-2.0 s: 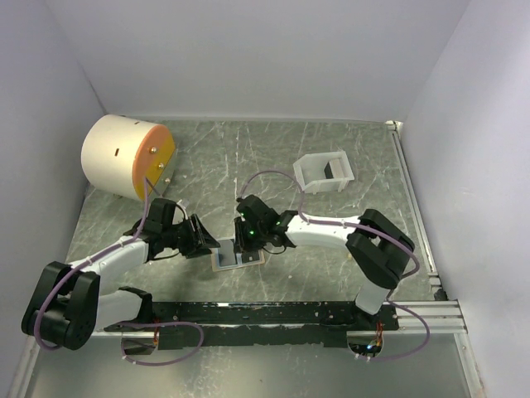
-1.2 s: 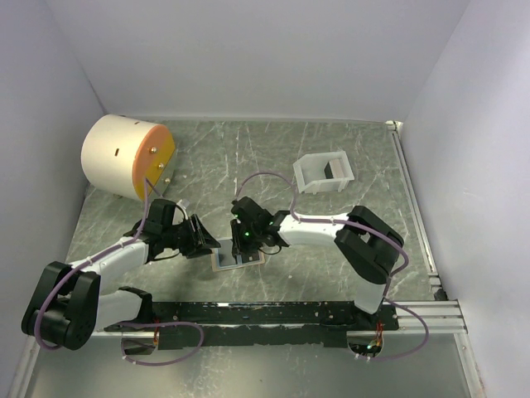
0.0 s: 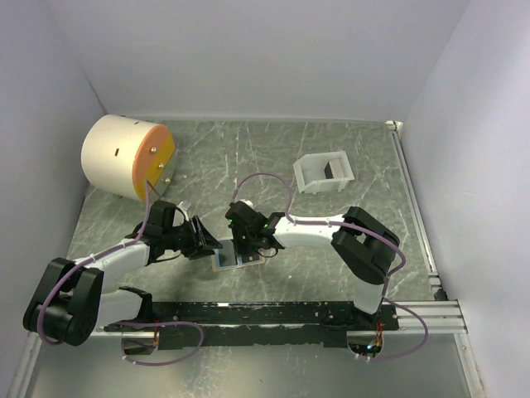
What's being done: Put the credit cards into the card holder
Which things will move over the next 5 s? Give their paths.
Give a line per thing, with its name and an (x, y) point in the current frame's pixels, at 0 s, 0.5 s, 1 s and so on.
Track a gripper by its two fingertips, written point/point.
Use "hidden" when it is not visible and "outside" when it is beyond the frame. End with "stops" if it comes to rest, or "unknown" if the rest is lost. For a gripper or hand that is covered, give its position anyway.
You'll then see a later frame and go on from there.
robot's left gripper: (214, 251)/(221, 245) (214, 252)/(221, 246) (215, 251)/(222, 244) (217, 250)/(224, 243) (219, 248)/(226, 241) (220, 248)/(226, 241) (222, 245)/(229, 239) (228, 244)/(234, 238) (233, 244)/(240, 238) (235, 246)/(244, 240) (236, 245)/(245, 240)
robot's right gripper: (236, 253)/(238, 252) (237, 253)/(238, 252) (237, 253)/(238, 252) (237, 253)/(238, 252) (236, 253)/(238, 252) (237, 250)/(240, 249) (244, 245)/(249, 244) (257, 236)/(263, 235) (263, 233)/(268, 232) stops

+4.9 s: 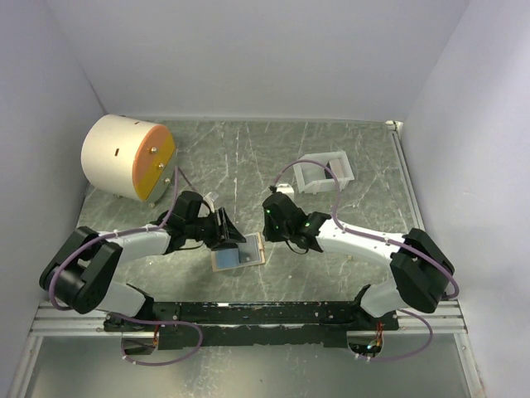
robot's left gripper: (237, 246)/(246, 240) (222, 235)/(233, 230) (212, 231)/(229, 228) (208, 229)/(226, 229) (208, 229)/(226, 230) (208, 229)/(225, 230) (207, 229)/(225, 230) (207, 229)/(225, 230) (207, 229)/(225, 230) (212, 230)/(217, 230) (215, 248)/(215, 248)
robot's right gripper: (265, 232)/(270, 231) (264, 213)/(270, 212) (298, 166)/(310, 166) (322, 167)/(333, 166) (330, 171)/(341, 169) (332, 170)/(340, 169) (333, 169)/(339, 168) (334, 167)/(339, 166) (333, 165)/(334, 165) (323, 159)/(324, 159) (310, 174)/(311, 175)

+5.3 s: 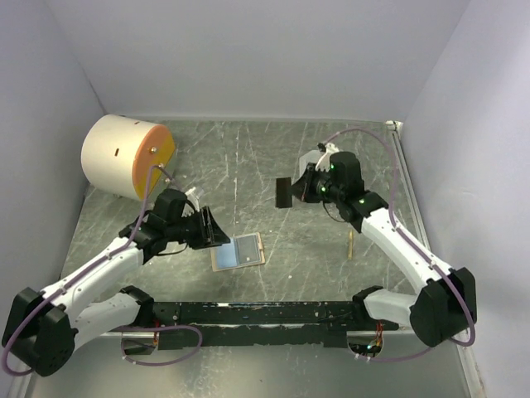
black credit card: hidden hidden (246, 219) (240, 222) (230, 227) (225, 252) (228, 254) (229, 252) stops
black credit card: (284, 192) (262, 208) (249, 218) (250, 220) (256, 219) (261, 231) (261, 242) stops
robot's left gripper: (222, 243)/(230, 240) (234, 228)/(238, 225) (239, 223)/(239, 223) (235, 227)/(235, 227) (224, 232)/(224, 232) (221, 255)/(221, 255) (223, 256)/(223, 256) stops
robot's right gripper: (289, 190)/(290, 190) (266, 205)/(266, 205) (256, 213)/(256, 213) (256, 215)/(256, 215) (261, 215)/(261, 215) (265, 226)/(265, 226) (264, 237)/(265, 237) (266, 241)/(266, 241) stops

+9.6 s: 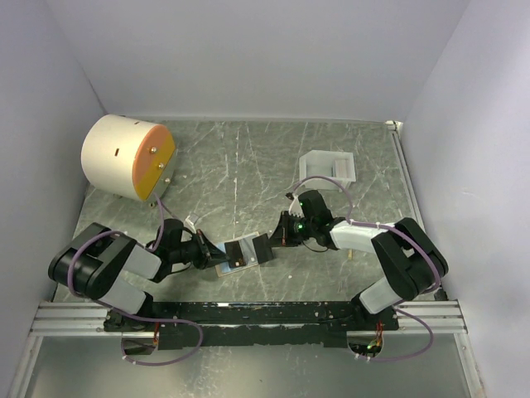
black credit card: (235, 254) (235, 250) (238, 250) (241, 249) (244, 248) (244, 249) (245, 248) (246, 248) (249, 247) stops
black credit card: (263, 249) (270, 243) (270, 243) (270, 243) (270, 243) (270, 244) (272, 240) (270, 242) (269, 242) (273, 238) (272, 234)
robot's left gripper: (230, 258)/(230, 258) (230, 254)/(230, 254) (231, 253)/(231, 253) (235, 253)/(235, 253) (236, 253)/(238, 251) (226, 250)/(234, 244) (229, 249)/(238, 243) (233, 248)/(237, 245) (239, 247)/(239, 247) (241, 248)/(244, 246) (232, 244)/(238, 240)
robot's right gripper: (267, 244)/(268, 244) (273, 238)/(274, 238) (275, 239)/(276, 239) (275, 239)/(276, 239) (272, 240)/(273, 240) (273, 239)/(274, 239) (275, 236)/(276, 236) (272, 238)/(273, 238) (269, 238)/(270, 238) (269, 239)/(270, 239) (278, 227)/(279, 227)

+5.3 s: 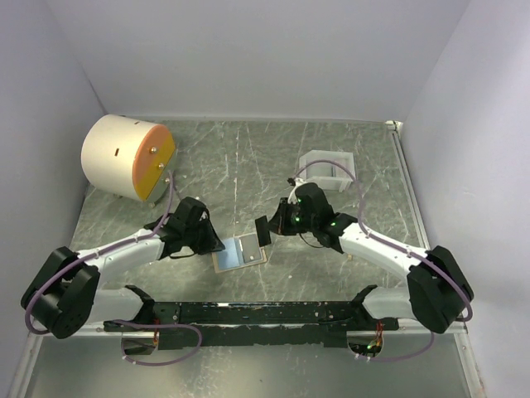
black credit card: (263, 231) (250, 242) (249, 244) (249, 245) (246, 245) (244, 244) (244, 245) (244, 249) stops
robot's left gripper: (222, 247)/(224, 246) (213, 256)/(213, 256) stops
robot's right gripper: (266, 227)/(267, 227) (249, 239)/(250, 238) (246, 240)/(247, 240) (253, 239)/(254, 239) (248, 241)/(249, 241) (248, 238)/(249, 238) (248, 239)/(248, 239) (247, 244)/(248, 244) (246, 244)/(247, 244) (250, 246)/(251, 246) (251, 243)/(252, 243)

